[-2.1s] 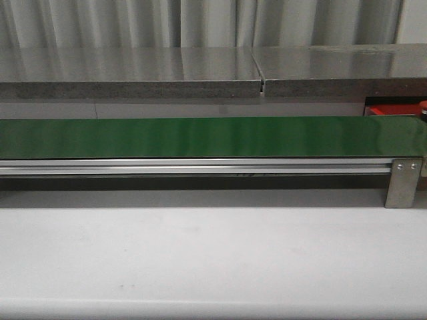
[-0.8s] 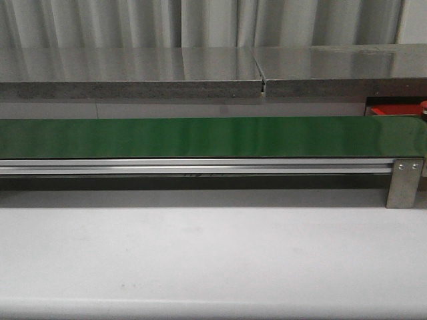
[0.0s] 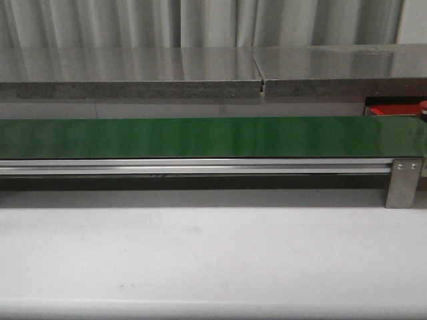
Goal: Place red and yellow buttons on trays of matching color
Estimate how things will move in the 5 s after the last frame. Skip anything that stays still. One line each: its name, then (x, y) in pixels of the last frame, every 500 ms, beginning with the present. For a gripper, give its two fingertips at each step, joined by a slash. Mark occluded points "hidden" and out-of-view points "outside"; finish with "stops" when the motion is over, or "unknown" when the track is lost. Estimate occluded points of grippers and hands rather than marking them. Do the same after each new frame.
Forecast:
red push button: hidden hidden hidden hidden hidden (4, 130) (12, 122) (29, 121) (49, 120) (68, 120) (87, 120)

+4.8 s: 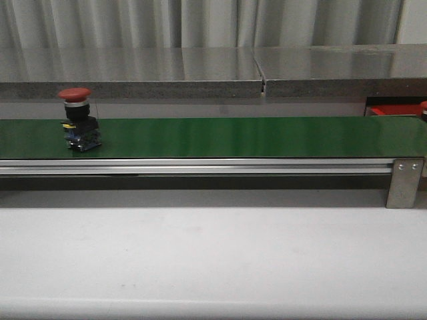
red push button: (80, 120) (98, 119) (118, 119) (139, 119) (160, 119) (180, 119) (200, 119) (220, 119) (242, 119) (263, 118) (285, 117)
yellow push button: hidden hidden hidden hidden hidden hidden hidden (4, 132) (12, 120) (29, 119) (50, 119)
robot's right gripper: outside outside outside outside outside outside outside outside outside outside (319, 35)/(360, 36)

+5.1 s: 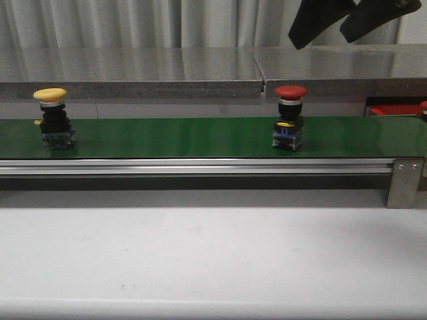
red push button: (290, 117) (308, 117) (336, 103) (364, 88) hidden hidden hidden hidden hidden hidden hidden
yellow push button: (55, 119) (71, 119) (91, 118) (110, 118) (131, 118) (152, 118) (172, 117) (191, 117) (211, 117) (230, 117) (250, 117)
robot's right gripper: (310, 39)/(350, 39) (297, 82)/(339, 83) (316, 101)/(340, 102) (353, 74)/(379, 76) outside outside outside outside outside (425, 35)/outside (375, 49)/(416, 48)

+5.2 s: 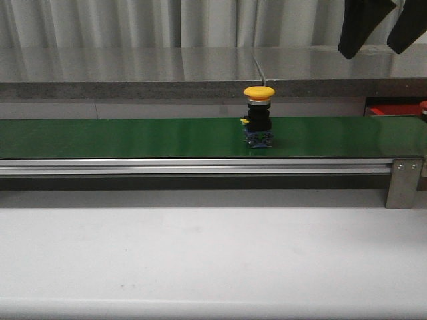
yellow push button: (258, 117) (278, 117) (298, 116) (308, 113) (372, 81) hidden hidden hidden hidden hidden hidden
robot's right gripper: (361, 50)/(401, 50) (341, 68)/(379, 65) (307, 105)/(341, 102) (303, 108)/(324, 106) (363, 60)/(389, 60) outside outside outside outside outside outside

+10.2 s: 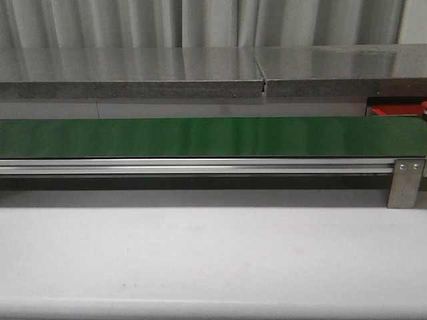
yellow push button: hidden hidden hidden hidden hidden hidden hidden (5, 133) (16, 126) (26, 119) (45, 119)

